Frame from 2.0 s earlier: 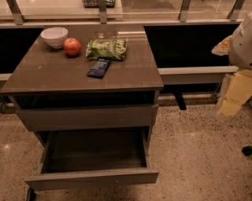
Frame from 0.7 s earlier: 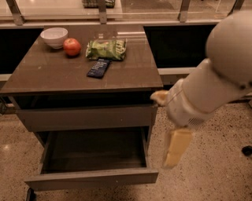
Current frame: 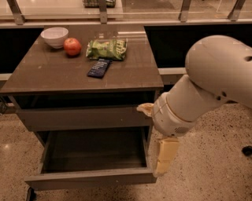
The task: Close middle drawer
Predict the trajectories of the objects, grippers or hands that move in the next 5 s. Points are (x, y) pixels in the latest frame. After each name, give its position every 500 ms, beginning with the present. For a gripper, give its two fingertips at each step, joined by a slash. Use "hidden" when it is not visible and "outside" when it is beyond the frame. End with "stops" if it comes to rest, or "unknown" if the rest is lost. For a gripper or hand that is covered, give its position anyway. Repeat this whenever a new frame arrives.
robot gripper: (137, 109)/(157, 175) (115, 128)/(132, 185) (103, 163)/(115, 199) (108, 169)/(119, 199) (114, 176)/(124, 199) (117, 181)/(126, 199) (117, 179)/(123, 199) (117, 180)/(121, 199) (117, 184)/(118, 199) (115, 191)/(116, 199) (115, 194)/(115, 197)

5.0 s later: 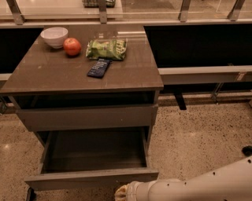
grey middle drawer: (94, 158) (94, 158) (94, 158) (94, 153) (94, 144) (95, 140) (95, 139) (95, 139) (95, 137) (95, 135) (96, 132)
robot gripper: (115, 194)/(115, 197) (118, 188)/(118, 191) (121, 183)/(121, 186) (123, 176)/(124, 179) (126, 163)/(126, 166) (126, 159)/(126, 161) (126, 158)/(127, 161) (124, 159)/(125, 162) (123, 157)/(124, 159) (122, 153)/(123, 156) (122, 149)/(122, 152)

